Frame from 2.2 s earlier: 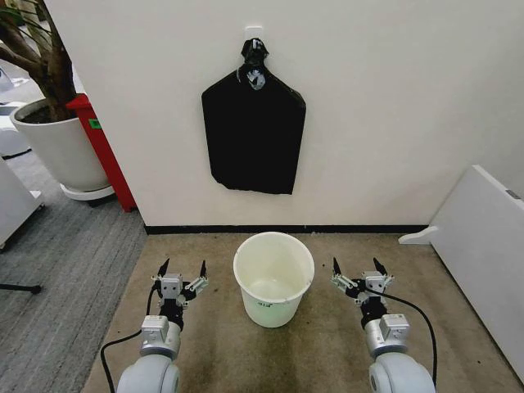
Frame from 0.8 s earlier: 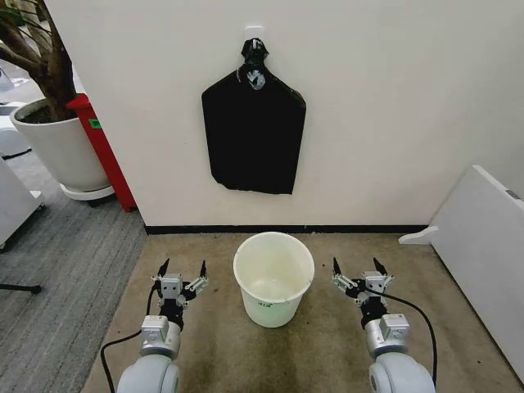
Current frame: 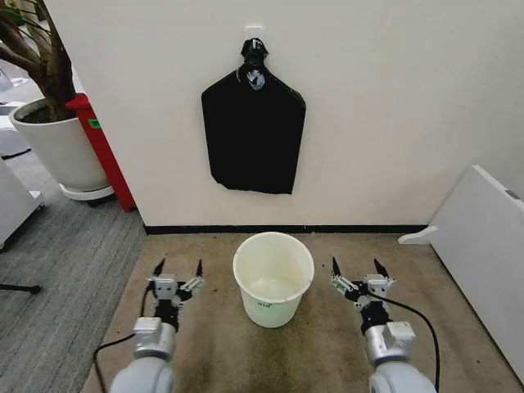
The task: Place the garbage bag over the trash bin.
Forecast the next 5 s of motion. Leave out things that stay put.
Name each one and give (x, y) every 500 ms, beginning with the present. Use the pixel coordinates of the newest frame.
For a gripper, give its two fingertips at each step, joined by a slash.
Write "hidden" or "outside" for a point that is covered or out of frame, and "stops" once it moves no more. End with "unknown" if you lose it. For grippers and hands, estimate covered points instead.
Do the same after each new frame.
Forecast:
robot's left gripper: (161, 261)/(196, 261) (113, 247)/(157, 244) (112, 250)/(156, 248) (112, 246)/(156, 245) (109, 249)/(153, 249) (99, 258)/(144, 256) (87, 264)/(134, 261) (86, 262)/(133, 259) (88, 260)/(135, 257) stops
robot's right gripper: (371, 258)/(336, 258) (381, 261)/(343, 256) (379, 263)/(343, 258) (358, 229)/(336, 217) (310, 183)/(299, 163) (281, 141)/(271, 117) (262, 98)/(252, 69) (259, 87)/(247, 59) (270, 82)/(257, 54) (260, 82)/(251, 62) (258, 78)/(256, 73)

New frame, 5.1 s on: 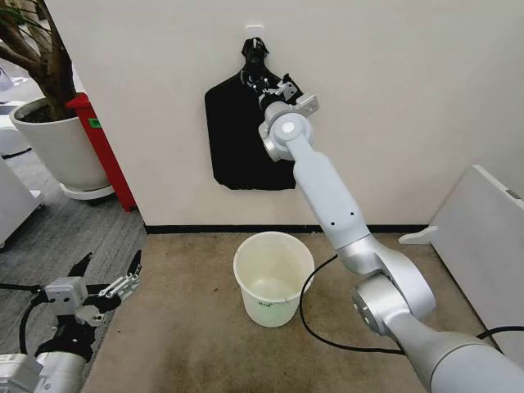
robot's left gripper: (89, 256)/(136, 252) (91, 255)/(138, 252) (93, 256)/(140, 253) (98, 257)/(144, 255) (99, 258)/(145, 256) (98, 259)/(144, 256) (98, 257)/(145, 254) (104, 241)/(150, 243) (123, 183)/(164, 192) (138, 146)/(174, 157) (190, 130)/(222, 142)
robot's right gripper: (257, 77)/(257, 77) (249, 91)/(249, 91) (234, 127)/(234, 127) (244, 170)/(244, 170) (252, 202)/(252, 202) (255, 185)/(255, 185) (256, 213)/(256, 213) (250, 172)/(250, 172) (249, 178)/(249, 178) (255, 180)/(255, 180) (260, 179)/(260, 179)

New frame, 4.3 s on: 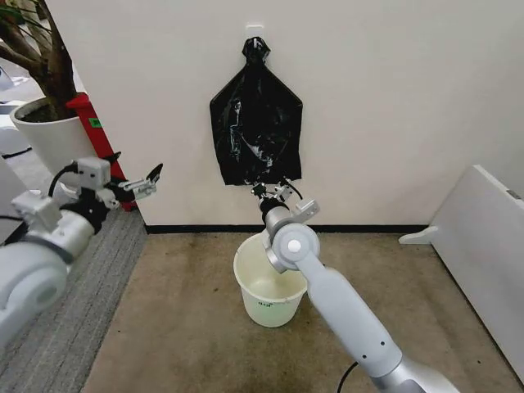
robot's left gripper: (119, 154)/(159, 165) (171, 137)/(204, 148) (206, 125)/(236, 141) (216, 125)/(245, 143) (219, 120)/(246, 138) (221, 115)/(247, 134) (219, 119)/(232, 127) (230, 121)/(230, 121) (233, 117)/(233, 117) (229, 120)/(229, 120) (228, 118)/(228, 118)
robot's right gripper: (254, 179)/(254, 179) (258, 179)/(258, 179) (263, 181)/(263, 181) (269, 184)/(269, 183) (275, 185)/(275, 185) (277, 185)/(277, 185) (285, 186)/(285, 185) (286, 196)/(278, 190) (302, 199)/(281, 188) (306, 142)/(272, 144) (273, 129)/(239, 133)

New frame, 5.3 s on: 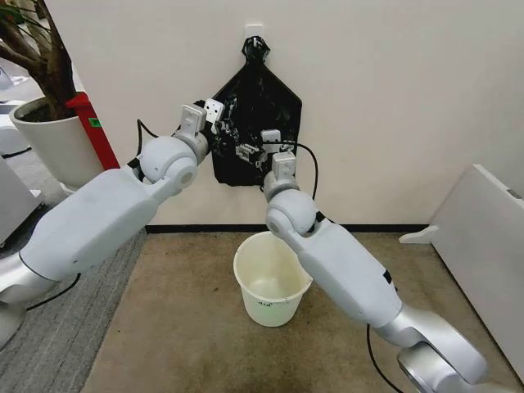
black garbage bag: (255, 126) (255, 126) (255, 126) (255, 125) (255, 125) (253, 126) (252, 128) (254, 131) (259, 136) (261, 157) (263, 187)
robot's left gripper: (227, 118)/(227, 118) (227, 116)/(227, 116) (225, 116)/(225, 116) (226, 116)/(226, 116) (225, 117)/(225, 117) (215, 115)/(215, 115) (205, 115)/(205, 115) (214, 162)/(214, 162) (206, 140)/(206, 140) (232, 136)/(232, 136) (244, 181)/(244, 181)
robot's right gripper: (276, 131)/(243, 134) (282, 123)/(250, 126) (277, 136)/(243, 139) (289, 133)/(259, 138) (286, 129)/(272, 131) (282, 131)/(282, 131) (282, 128)/(282, 128) (285, 169)/(285, 169) (298, 141)/(298, 141) (327, 137)/(327, 137) (318, 182)/(318, 182)

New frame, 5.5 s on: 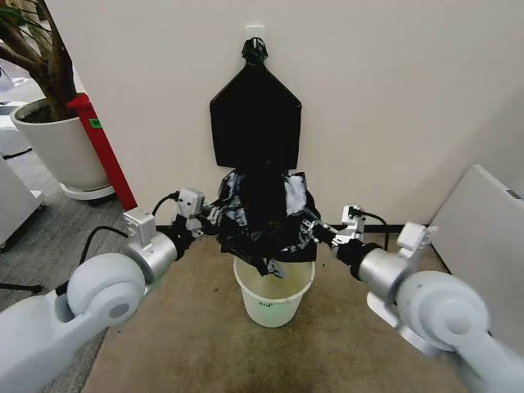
black garbage bag: (264, 218) (262, 228) (263, 237) (265, 246) (267, 269) (267, 287) (270, 277) stops
robot's left gripper: (233, 196)/(233, 196) (213, 219)/(213, 219) (227, 214)/(227, 214) (226, 239)/(226, 239) (217, 246)/(217, 246) (217, 283)/(217, 283) (221, 275)/(222, 275) (224, 282)/(224, 282) (221, 280)/(222, 281) (219, 274)/(219, 274) (228, 277)/(228, 277)
robot's right gripper: (300, 214)/(300, 214) (303, 230)/(303, 230) (305, 213)/(305, 213) (297, 244)/(297, 244) (306, 248)/(305, 248) (309, 289)/(309, 289) (314, 279)/(314, 279) (323, 281)/(323, 281) (317, 285)/(316, 285) (318, 283)/(318, 283) (319, 288)/(319, 288)

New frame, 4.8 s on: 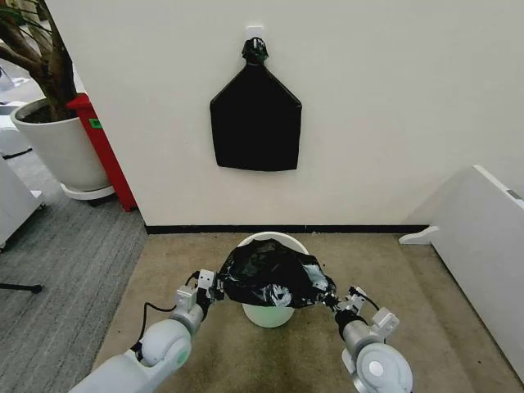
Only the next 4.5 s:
black garbage bag: (274, 276) (273, 282) (274, 284) (275, 284) (274, 285) (275, 287) stops
robot's left gripper: (223, 272)/(224, 272) (225, 289)/(225, 289) (231, 275)/(231, 275) (231, 269)/(231, 269) (229, 276)/(229, 276) (222, 271)/(228, 274) (207, 278)/(228, 289) (198, 278)/(224, 291) (206, 283)/(225, 304) (202, 276)/(219, 299)
robot's right gripper: (322, 284)/(322, 284) (319, 294)/(319, 293) (317, 290)/(317, 290) (321, 290)/(321, 290) (315, 295)/(315, 295) (324, 296)/(315, 292) (331, 306)/(308, 298) (329, 306)/(305, 297) (331, 307)/(306, 297) (335, 304)/(309, 293)

